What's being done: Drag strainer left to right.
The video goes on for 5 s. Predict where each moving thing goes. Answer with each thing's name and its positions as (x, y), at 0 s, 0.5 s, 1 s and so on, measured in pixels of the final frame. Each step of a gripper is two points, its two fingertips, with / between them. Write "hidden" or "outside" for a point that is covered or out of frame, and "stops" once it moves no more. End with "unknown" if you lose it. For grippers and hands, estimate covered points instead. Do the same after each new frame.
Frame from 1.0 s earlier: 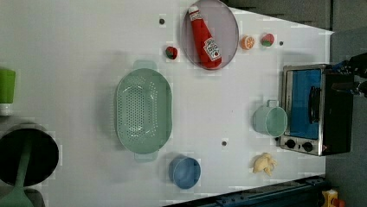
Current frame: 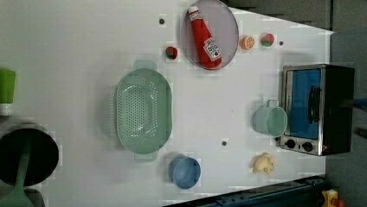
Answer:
green oval strainer: (144, 111) (144, 111) (144, 111) (146, 110) (153, 109) (175, 106) (198, 104) (225, 102) (243, 104) (249, 107) (249, 107)
black robot gripper: (341, 103)/(354, 131) (239, 108)/(250, 138) (156, 111)/(166, 142) (144, 108)/(151, 135) (155, 102)/(159, 129) (179, 102)/(181, 127) (200, 98)/(201, 123) (226, 98)/(227, 121) (242, 100)/(243, 122) (247, 103)/(250, 125) (267, 98)/(274, 122)

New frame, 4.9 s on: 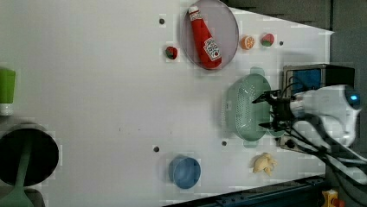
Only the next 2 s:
black robot gripper: (252, 102)/(259, 125) (310, 85)/(320, 113) (325, 92)/(336, 120) (339, 99)/(352, 127) (352, 105)/(365, 133)

